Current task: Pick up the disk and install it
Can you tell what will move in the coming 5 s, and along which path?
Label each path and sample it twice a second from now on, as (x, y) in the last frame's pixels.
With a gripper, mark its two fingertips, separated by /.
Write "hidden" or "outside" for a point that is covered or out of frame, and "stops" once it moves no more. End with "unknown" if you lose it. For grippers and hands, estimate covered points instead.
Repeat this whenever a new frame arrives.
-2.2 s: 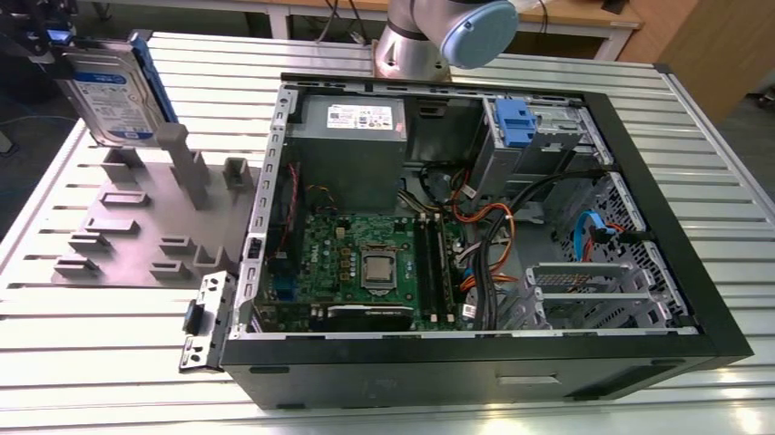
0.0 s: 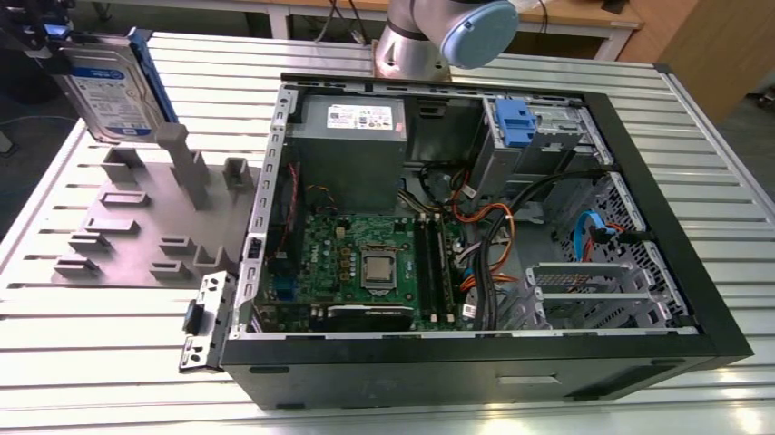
hard disk in blue caddy: (114, 88) (114, 86) (113, 85) (112, 84) (111, 83) (111, 81) (110, 80) (109, 77) stops
gripper: (79, 59)/(67, 73) (78, 57)/(67, 72) (77, 56)/(66, 70) (77, 55)/(65, 69) (76, 54)/(65, 68) (75, 52)/(64, 66) (74, 50)/(63, 64) (73, 48)/(61, 62) (72, 46)/(60, 60) stops

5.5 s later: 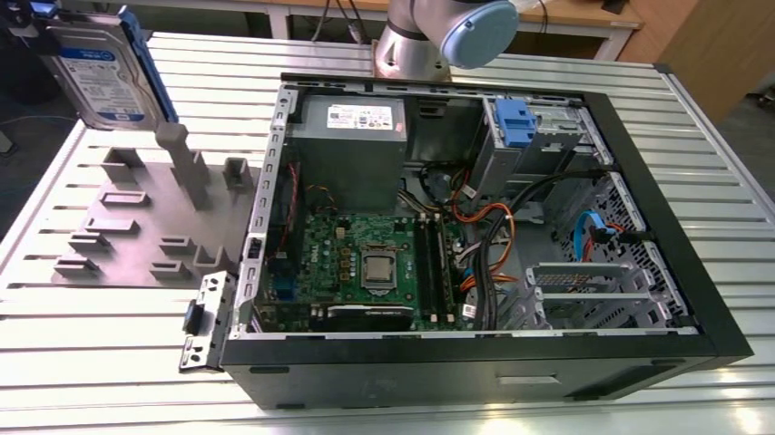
gripper: (69, 40)/(57, 54) (68, 38)/(56, 53) (67, 37)/(55, 51) (66, 35)/(54, 49) (65, 34)/(53, 48) (65, 33)/(52, 47) (64, 31)/(51, 46) (63, 30)/(50, 44) stops

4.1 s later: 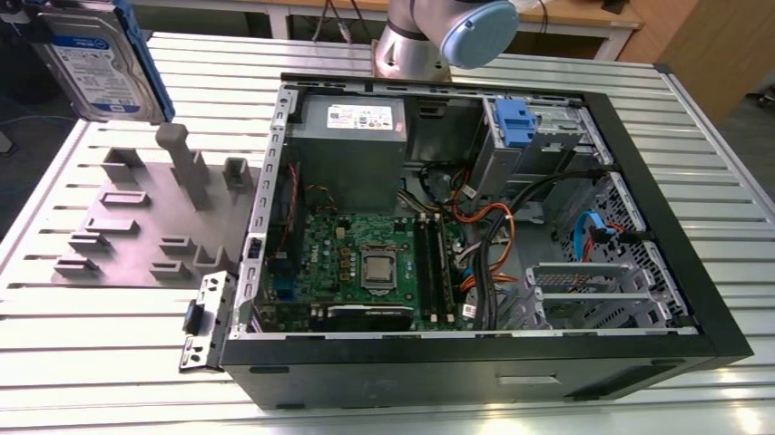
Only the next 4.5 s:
hard disk in blue caddy: (102, 62) (101, 60) (100, 59) (100, 58) (99, 56) (99, 54) (98, 53) (97, 52) stops
gripper: (62, 28)/(49, 42) (61, 26)/(48, 40) (60, 24)/(47, 39) (59, 23)/(46, 37) (58, 21)/(45, 35) (57, 19)/(44, 33) (56, 17)/(42, 31) (55, 16)/(41, 30) (54, 13)/(40, 28) (51, 10)/(38, 24)

